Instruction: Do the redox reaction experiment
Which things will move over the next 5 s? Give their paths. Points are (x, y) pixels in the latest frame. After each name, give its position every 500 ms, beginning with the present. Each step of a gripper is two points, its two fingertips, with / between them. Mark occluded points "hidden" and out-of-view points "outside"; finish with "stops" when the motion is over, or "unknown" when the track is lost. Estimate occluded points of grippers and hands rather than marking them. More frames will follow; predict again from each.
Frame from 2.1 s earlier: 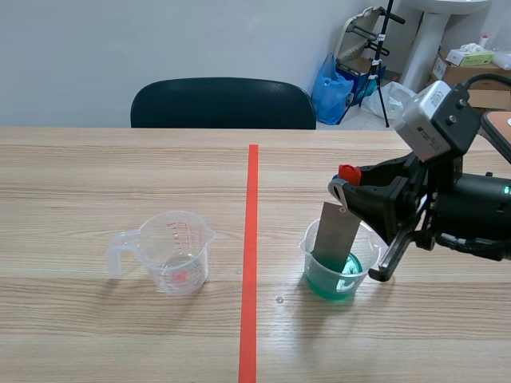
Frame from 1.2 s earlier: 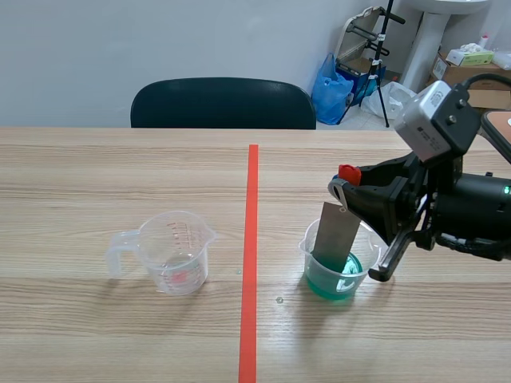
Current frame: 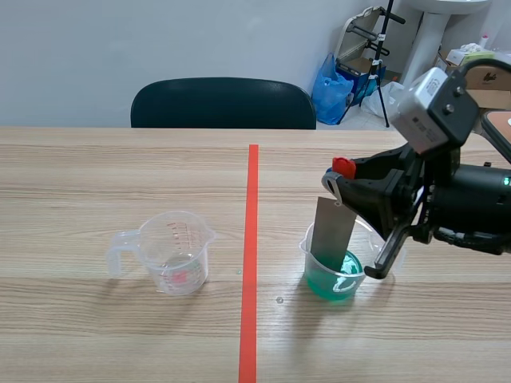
rectangular metal plate: (332, 234) (341, 221) (355, 193) (365, 177) (368, 169) stops
red plastic clip: (342, 175) (359, 151) (381, 107) (398, 77) (405, 61) stops
robot's right gripper: (334, 176)/(335, 175) (349, 152)/(350, 150) (368, 105)/(369, 103) (382, 83)/(384, 82) (388, 68)/(390, 66) stops

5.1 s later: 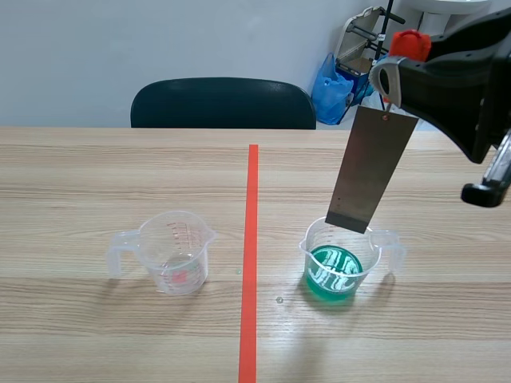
robot's left gripper: outside outside outside outside outside outside (108, 215)/(111, 224) (226, 196)/(226, 196) (287, 173)/(287, 173) (277, 191)/(277, 191) (269, 205)/(269, 205)

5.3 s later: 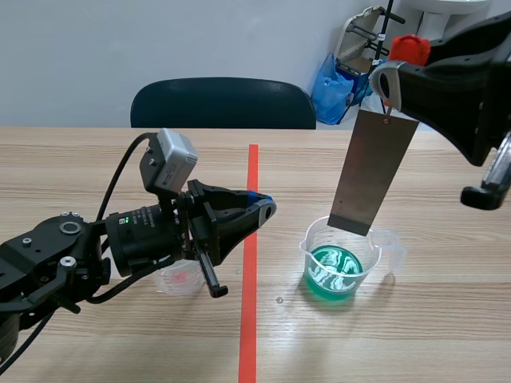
robot's left gripper: (269, 205)/(269, 205) (269, 205)/(269, 205) (269, 205)/(269, 205) (108, 187)/(108, 187) outside outside outside outside outside stops

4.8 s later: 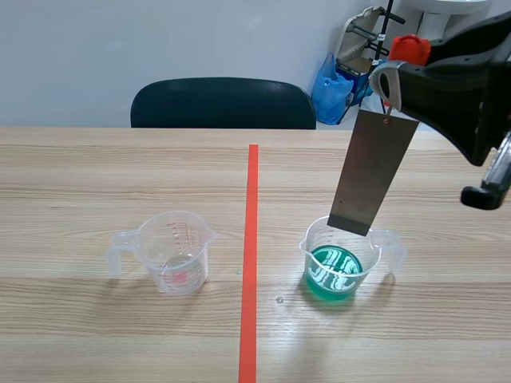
rectangular metal plate: (370, 172) (370, 172) (370, 172) (370, 172) (370, 172) (370, 172) (355, 168) (328, 159) (264, 141) (189, 144) (139, 163)
red plastic clip: (404, 66) (404, 66) (404, 66) (404, 66) (404, 66) (404, 66) (384, 60) (350, 50) (272, 35) (177, 37) (109, 54)
robot's right gripper: (388, 73)/(390, 71) (388, 73)/(390, 71) (388, 73)/(390, 71) (388, 73)/(390, 71) (388, 73)/(390, 71) (388, 73)/(390, 71) (389, 71)/(390, 69) (342, 54)/(344, 53) (266, 40)/(268, 39) (166, 41)/(168, 39) (91, 64)/(93, 63)

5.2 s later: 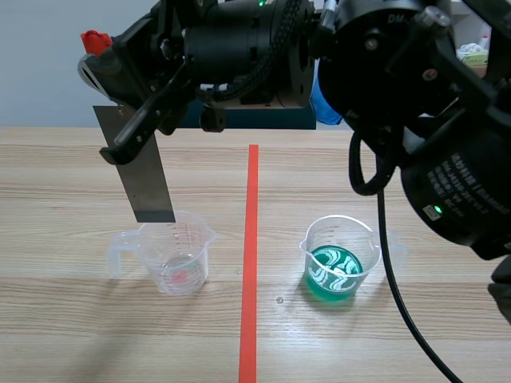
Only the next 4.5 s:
rectangular metal plate: (139, 164) (150, 166) (153, 167) (155, 169) stops
red plastic clip: (104, 57) (119, 66) (122, 69) (124, 72) stops
robot's right gripper: (97, 67)/(99, 65) (111, 75)/(113, 74) (123, 88)/(125, 86) (120, 83)/(122, 81) stops

